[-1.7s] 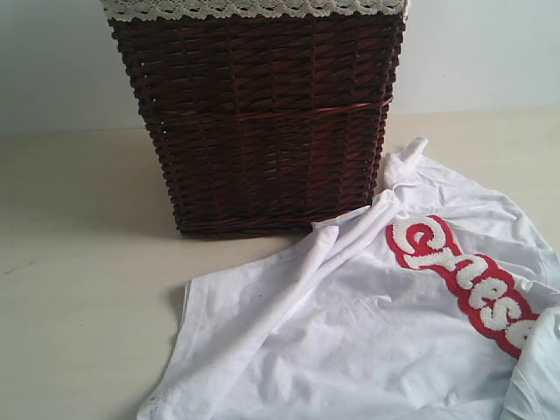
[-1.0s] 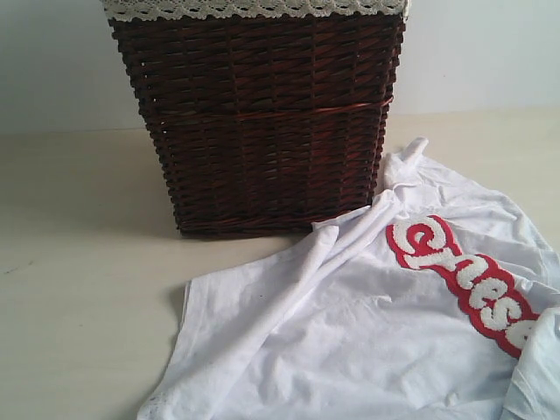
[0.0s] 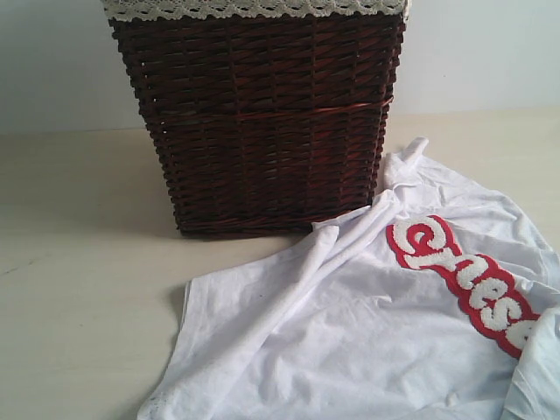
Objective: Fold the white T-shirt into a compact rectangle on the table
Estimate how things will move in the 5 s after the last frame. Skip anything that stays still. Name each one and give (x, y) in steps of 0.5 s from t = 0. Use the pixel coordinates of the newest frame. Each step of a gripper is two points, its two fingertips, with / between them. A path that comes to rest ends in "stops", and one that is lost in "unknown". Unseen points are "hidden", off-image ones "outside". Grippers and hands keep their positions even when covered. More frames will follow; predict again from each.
white T-shirt with red lettering: (390, 322) (393, 324) (395, 326) (398, 328) (417, 330) (429, 331) (429, 331) (434, 328) (438, 324) (438, 318) (439, 312)
robot's right gripper: outside outside outside outside outside outside outside (550, 229)/(551, 229) (533, 188)/(534, 187) outside (536, 290)/(536, 289)

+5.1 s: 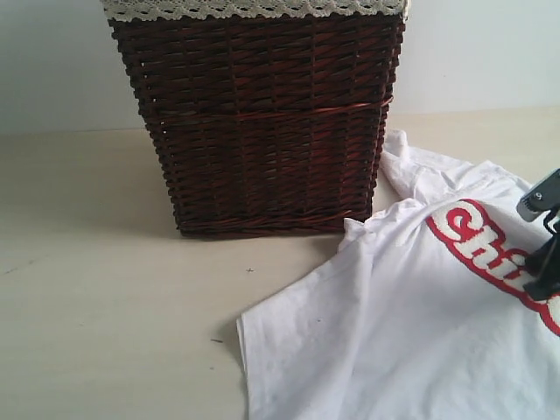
robot's right gripper: (531, 276)/(531, 276) (543, 207)/(558, 195) outside (556, 240)/outside outside outside outside outside outside outside outside

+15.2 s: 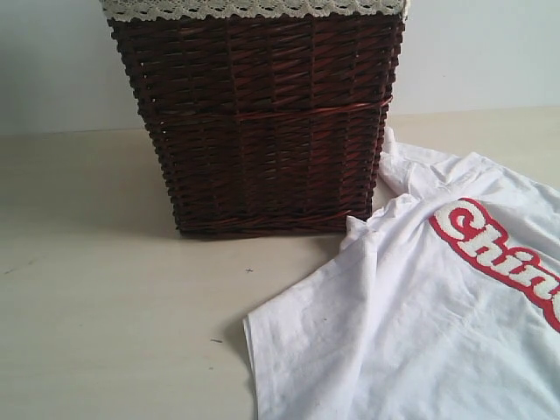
white T-shirt with red lettering: (443, 309) (443, 309) (443, 309) (443, 309) (443, 309) (443, 309) (441, 308) (429, 307) (405, 309) (385, 313) (385, 313)
robot's left gripper: outside (68, 290)/(73, 295) (182, 279)/(186, 281) (251, 320)/(266, 359) (257, 331)/(264, 345) (257, 294)/(257, 294) (279, 310)/(287, 330) (258, 270)/(258, 272) (185, 280)/(185, 282) (169, 282)/(175, 317) (207, 276)/(226, 311)

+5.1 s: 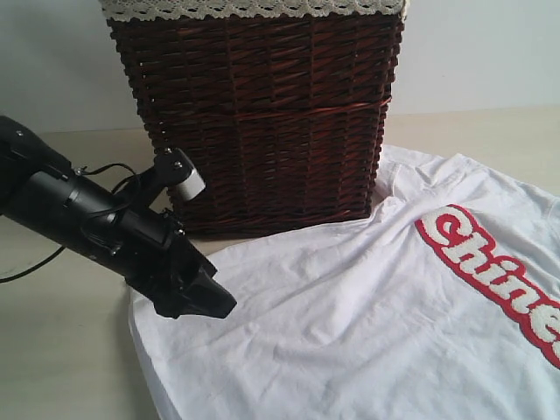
white T-shirt with red lettering: (385, 313) (385, 313) (385, 313) (384, 313) (382, 313) (372, 314) (362, 315) stops
robot's left gripper: (212, 278)/(232, 312) (219, 273)/(241, 303) (212, 309)/(227, 344) (187, 357)/(187, 358) (163, 330)/(164, 330) (149, 305)/(149, 306) (140, 299)/(140, 299) (165, 289)/(168, 297) (191, 344)/(195, 363) (163, 328)/(169, 390) (110, 339)/outside

